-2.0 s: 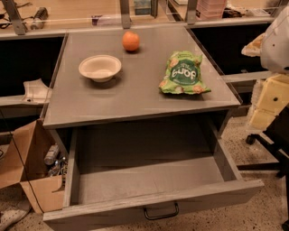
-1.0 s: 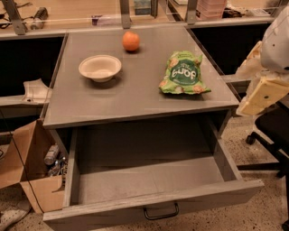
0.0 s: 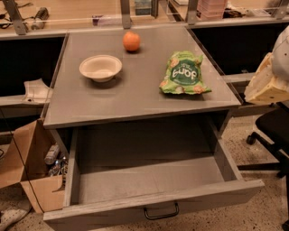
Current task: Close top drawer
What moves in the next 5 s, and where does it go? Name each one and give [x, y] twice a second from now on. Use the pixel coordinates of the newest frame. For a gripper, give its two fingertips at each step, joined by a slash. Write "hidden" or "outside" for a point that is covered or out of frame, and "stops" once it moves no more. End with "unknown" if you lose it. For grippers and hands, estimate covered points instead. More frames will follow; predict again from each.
robot gripper with yellow fingers: [246, 92]/[247, 98] [247, 109]/[248, 115] [249, 125]/[250, 131] [251, 145]/[252, 151] [247, 166]/[248, 173] [246, 172]/[247, 179] [243, 186]/[244, 193] [236, 201]/[237, 208] [234, 204]/[235, 211] [227, 209]/[229, 216] [220, 215]/[222, 222]

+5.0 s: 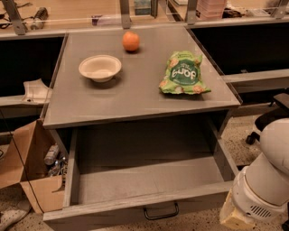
gray wooden drawer with black handle: [150, 169] [150, 169] [150, 169] [150, 169] [149, 166] [148, 162] [148, 158] [147, 152] [146, 151] [145, 148] [144, 139]
robot gripper with yellow fingers: [220, 215]/[222, 222] [215, 209]/[216, 216] [213, 204]/[214, 210] [212, 201]/[213, 206] [206, 196]/[207, 202] [200, 191]/[201, 196] [197, 189]/[198, 194] [192, 184]/[192, 189] [192, 182]/[192, 191] [194, 174]/[192, 199] [200, 157]/[194, 217]

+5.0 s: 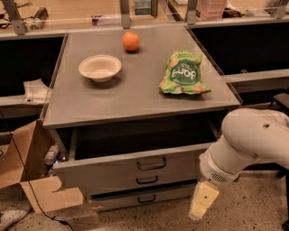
robot gripper with yellow fingers: [200, 157]/[194, 217] [199, 160]/[193, 214] [195, 173]/[192, 201] [191, 181]/[191, 189] [190, 177]/[190, 183] [183, 171]/[183, 176] [178, 168]/[178, 173] [175, 164]/[175, 169] [175, 161]/[174, 172] [176, 158]/[174, 178] [177, 155]/[174, 185]

